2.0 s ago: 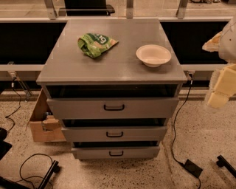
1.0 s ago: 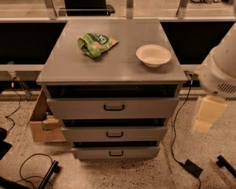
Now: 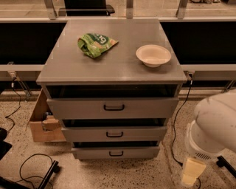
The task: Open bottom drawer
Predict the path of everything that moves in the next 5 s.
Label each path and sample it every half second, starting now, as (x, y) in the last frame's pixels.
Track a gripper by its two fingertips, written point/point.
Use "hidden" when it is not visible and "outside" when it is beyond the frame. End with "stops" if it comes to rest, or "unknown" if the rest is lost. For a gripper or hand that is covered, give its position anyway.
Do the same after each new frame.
white robot gripper with yellow fingers: (187, 186)/(184, 179) (177, 188)/(174, 185) (171, 188)/(169, 185) (158, 188)/(156, 185) (147, 188)/(147, 183) (144, 184)/(144, 180) (143, 182)/(143, 178) (139, 182)/(139, 178) (135, 180)/(135, 177) (134, 177)/(134, 174) (133, 174)/(133, 170)

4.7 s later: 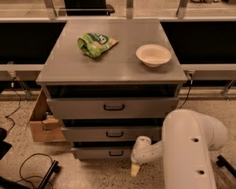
grey drawer with black handle: (116, 151) (116, 151) (116, 152) (116, 153) (116, 157) stops
white robot gripper with yellow fingers: (133, 176)/(133, 173) (133, 172)/(133, 169) (133, 168)/(133, 165) (136, 164)/(136, 162) (138, 168)/(138, 165) (138, 174)/(138, 171) (138, 178)/(138, 174) (137, 179)/(137, 176) stops

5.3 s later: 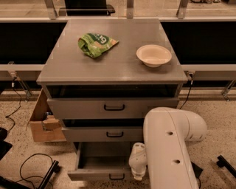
grey drawer with black handle: (116, 162) (116, 166) (116, 166) (116, 166) (116, 165) (116, 165) (116, 168) (116, 170) (115, 172) stops
white robot gripper with yellow fingers: (138, 179)/(138, 176) (139, 185)/(139, 181) (139, 184)/(139, 181) (139, 184)/(139, 182) (139, 186)/(139, 185) (140, 188)/(140, 188) outside outside outside outside outside

